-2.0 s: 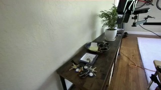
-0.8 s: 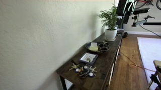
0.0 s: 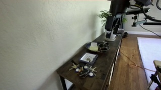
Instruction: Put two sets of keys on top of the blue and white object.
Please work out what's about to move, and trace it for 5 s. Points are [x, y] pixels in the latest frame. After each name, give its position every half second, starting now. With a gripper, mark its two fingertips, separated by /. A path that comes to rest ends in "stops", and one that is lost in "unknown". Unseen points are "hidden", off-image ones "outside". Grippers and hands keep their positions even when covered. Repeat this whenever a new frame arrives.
gripper: [114, 34]/[108, 37] [114, 34]/[108, 37] [113, 40]/[107, 44] [106, 45]/[100, 50] [102, 49]/[96, 54] [102, 49]/[95, 54] [101, 53]/[95, 58] [97, 57]/[91, 63] [93, 59]/[88, 66] [93, 60]/[89, 67] [90, 62]/[87, 69]

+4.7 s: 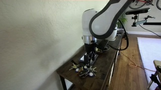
key set with black car fob and round tag: [88, 73] [88, 73] [88, 73] [88, 73] [88, 73] [86, 73] [85, 72] [83, 68] [81, 61] [82, 55] [85, 51]
gripper: [93, 61]/[88, 67] [89, 63]/[87, 70] [87, 67]/[87, 74] [87, 68]/[88, 75] [86, 70]/[87, 73] [87, 70]/[87, 71] [87, 70]/[87, 71] [84, 64]/[84, 65] [84, 57]/[83, 58] [85, 50]/[84, 50] [87, 46]/[87, 47]

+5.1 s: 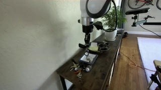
key set with black car fob and round tag: [85, 51] [88, 53] [89, 56] [88, 59] stops
gripper: [88, 46]/[88, 47] [91, 49]/[91, 49] [93, 53]/[93, 54] [93, 57]/[93, 59] [92, 54]/[91, 59] [90, 52]/[89, 58] [90, 57]/[87, 64] [91, 61]/[86, 69] [91, 62]/[86, 69] [92, 63]/[86, 70] [93, 65]/[87, 71]

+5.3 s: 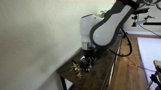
key set with round blue tag: [88, 68] [88, 68] [88, 69] [89, 69] [89, 69] [89, 70] [89, 70] [88, 70] [88, 71] [88, 72] [89, 74]
gripper: [92, 66]/[87, 72] [91, 65]/[86, 71] [89, 67]/[87, 69] [88, 67]/[87, 68] [89, 66]/[86, 70] [91, 65]/[87, 73] [90, 68]/[88, 72] [89, 70]/[89, 71] [89, 70]/[89, 71] [87, 66]/[86, 66] [85, 59]/[85, 59]

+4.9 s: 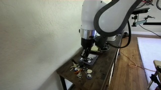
key set with round blue tag: [89, 74] [89, 74] [89, 74] [89, 74] [89, 74] [89, 74] [89, 74] [89, 74] [89, 74] [86, 71] [85, 68]
gripper: [85, 61]/[85, 61] [86, 56]/[86, 57] [89, 60]/[87, 63] [90, 62]/[86, 70] [89, 65]/[82, 73] [88, 66]/[80, 73] [88, 70]/[83, 75] [87, 72]/[85, 73] [86, 73]/[86, 73] [85, 70]/[84, 71] [83, 65]/[83, 65]

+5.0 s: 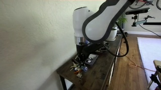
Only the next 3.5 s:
key set with round blue tag: [85, 68] [85, 62] [86, 56] [88, 53] [89, 56] [90, 57] stops
gripper: [83, 65]/[83, 65] [84, 59]/[83, 59] [85, 53]/[85, 53] [87, 51]/[87, 51] [88, 53]/[88, 53] [88, 54]/[88, 55] [89, 54]/[85, 57] [89, 52]/[82, 58]

